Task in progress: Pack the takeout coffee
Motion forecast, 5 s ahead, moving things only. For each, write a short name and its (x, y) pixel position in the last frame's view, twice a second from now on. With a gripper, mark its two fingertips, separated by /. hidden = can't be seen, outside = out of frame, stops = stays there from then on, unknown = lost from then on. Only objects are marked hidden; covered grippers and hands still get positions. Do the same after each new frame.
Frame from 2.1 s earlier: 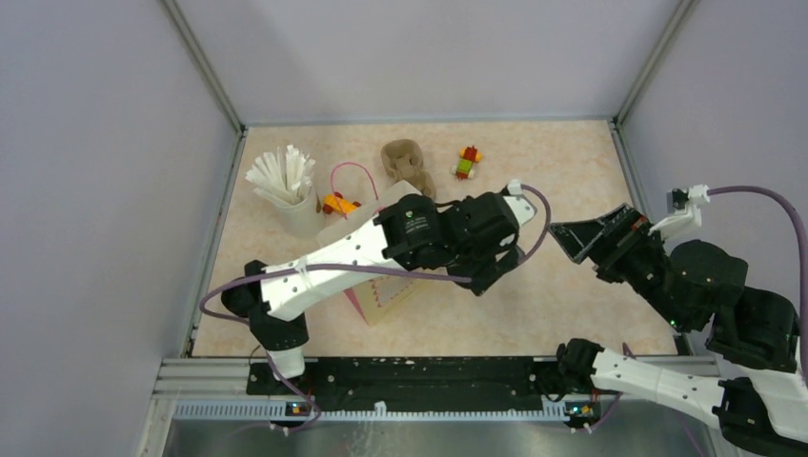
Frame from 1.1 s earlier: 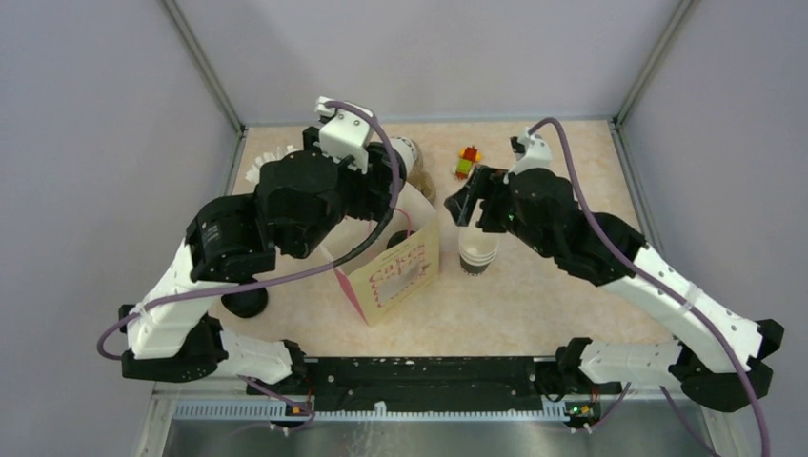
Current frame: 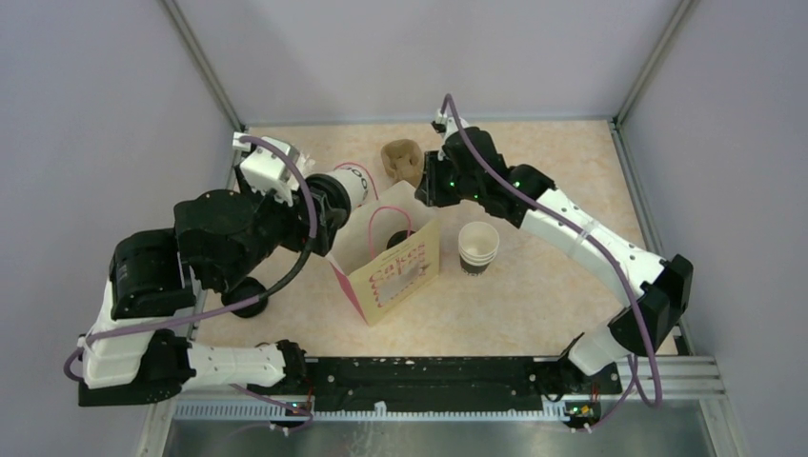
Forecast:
paper bag with pink handles: (385, 252) (387, 252) (390, 252) (396, 251) (401, 254) (401, 256) (405, 259) (409, 260) (414, 260) stops
white coffee cup with black lid: (343, 189) (356, 212) (360, 228) (393, 242) (398, 237) (406, 242) (397, 241) (407, 250) (421, 259) (428, 261) (432, 263)
black-lidded coffee cup: (400, 244) (401, 244) (404, 245) (416, 245) (423, 249) (424, 251) (426, 256) (431, 258) (436, 259) stops
robot's left gripper: (302, 194)/(344, 210) (317, 211)/(358, 225) (320, 223)/(359, 239) (353, 229)/(384, 259) (360, 222)/(389, 256) (374, 224)/(401, 259) (361, 220)/(389, 256) (375, 228)/(399, 266) (389, 234)/(410, 272) (400, 237)/(419, 275) (398, 245)/(416, 282)
robot's right gripper: (417, 194)/(424, 193) (414, 190)/(425, 188) (415, 185)/(418, 185) (432, 196)/(434, 196) (442, 212)/(444, 211) (444, 219)/(444, 219) (451, 228)/(451, 228) (461, 235)/(462, 235) (465, 237)/(466, 237) stops

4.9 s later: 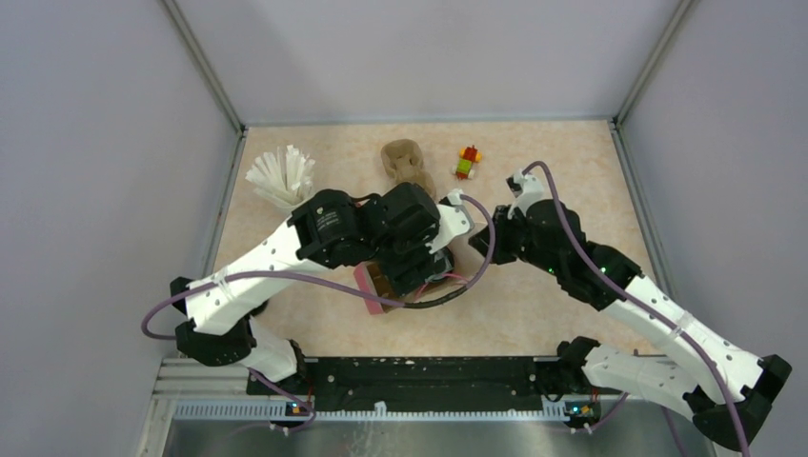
paper bag with pink handles: (418, 260) (422, 258) (428, 260) (435, 266) (439, 272) (439, 276) (442, 280) (452, 288) (456, 298) (456, 311) (455, 315)
robot's left gripper: (398, 244)/(416, 282) (397, 243)/(416, 279) (399, 240)/(418, 276) (405, 259)/(422, 295) (405, 262)/(421, 299) (405, 267)/(419, 304) (408, 267)/(420, 304) (413, 270)/(425, 307) (417, 282)/(429, 319) (414, 295)/(428, 332) (414, 301)/(428, 337)
robot's right gripper: (471, 239)/(471, 239) (468, 237)/(469, 237) (476, 241)/(477, 241) (480, 248)/(480, 248) (487, 256)/(488, 256) (478, 238)/(484, 236) (484, 234)/(484, 234) (496, 246)/(496, 246) (490, 255)/(491, 255) (497, 263)/(497, 263) (497, 272)/(498, 272)

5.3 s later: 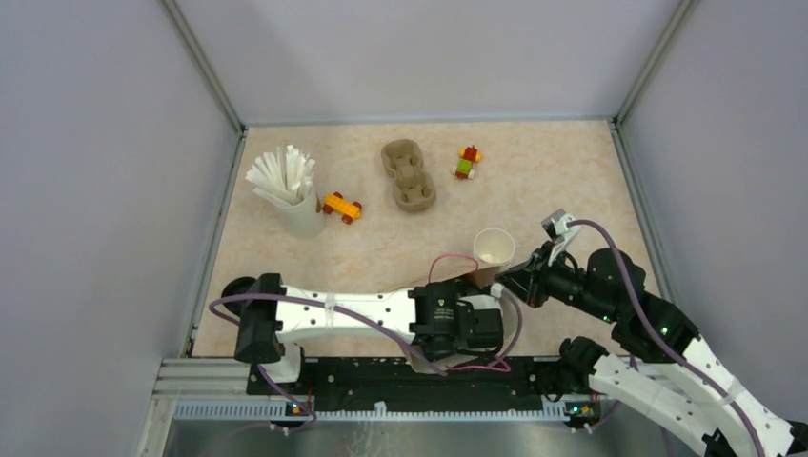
paper bag with pink handles: (454, 317) (445, 305) (427, 282) (425, 283) (424, 284) (422, 284) (419, 280) (416, 276) (411, 269) stops
robot's left gripper: (413, 301)/(428, 336) (411, 293)/(425, 327) (393, 264)/(407, 298) (393, 268)/(405, 302) (396, 267)/(407, 301) (399, 265)/(407, 299) (402, 263)/(411, 297) (394, 270)/(400, 305) (399, 266)/(403, 301) stops
robot's right gripper: (496, 274)/(497, 273) (491, 261)/(492, 261) (469, 241)/(469, 241) (473, 252)/(473, 252) (472, 254)/(473, 254) (471, 256)/(471, 255) (469, 259)/(469, 259) (464, 262)/(465, 262) (459, 258)/(462, 256) (466, 263)/(467, 262) (464, 265)/(464, 265)

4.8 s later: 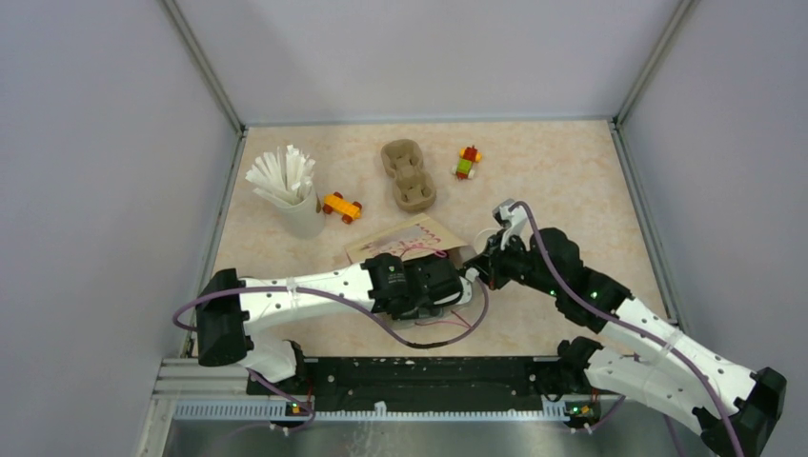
paper bag with pink handles: (409, 265) (408, 263) (407, 259) (405, 259) (404, 257) (403, 255) stops
robot's left gripper: (398, 263)/(402, 297) (396, 260)/(399, 295) (396, 255)/(397, 289) (396, 254)/(398, 289) (396, 253)/(398, 287) (393, 251)/(395, 286) (386, 250)/(387, 285) (381, 237)/(381, 271) (381, 236)/(380, 271) (382, 243)/(383, 277) (379, 244)/(378, 277)

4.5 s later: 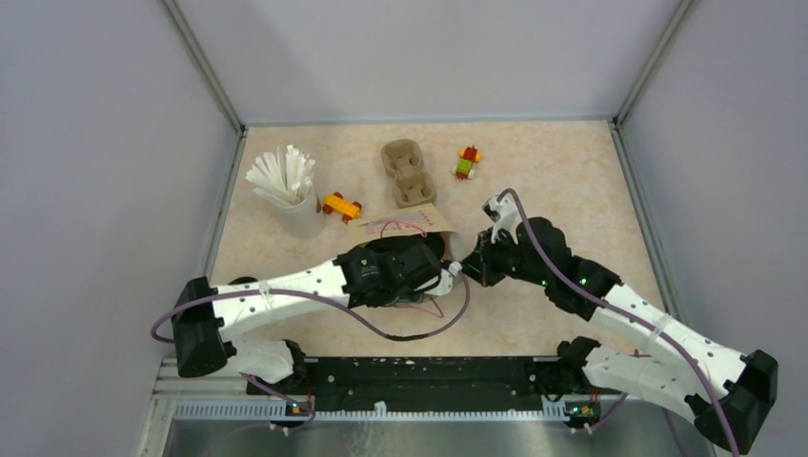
robot's left gripper: (383, 242)/(384, 276) (379, 244)/(378, 277) (379, 240)/(378, 273) (378, 235)/(379, 267) (376, 232)/(379, 264) (375, 233)/(379, 266) (374, 232)/(378, 263) (375, 228)/(380, 259) stops

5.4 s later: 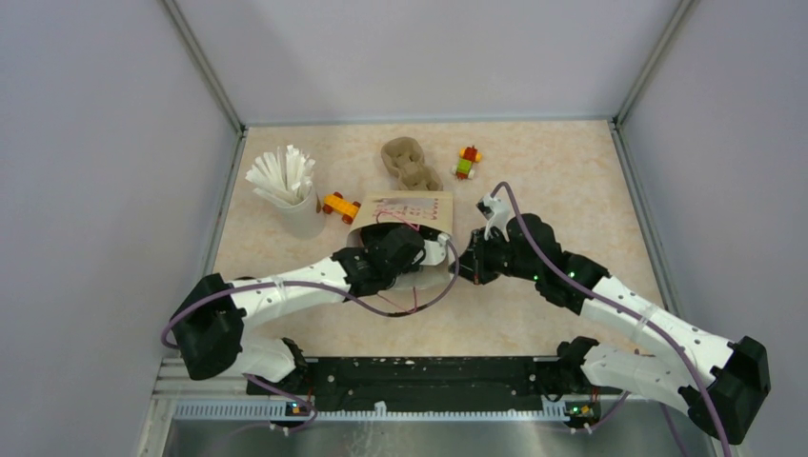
robot's right gripper: (449, 267)/(450, 267) (446, 263)/(446, 263) (446, 263)/(446, 263) (446, 263)/(446, 263) (447, 265)/(447, 265) (445, 266)/(446, 266) (447, 266)/(448, 266) (449, 271)/(450, 271) (451, 274)/(451, 273) (454, 254)/(460, 253) (448, 225)/(459, 224)

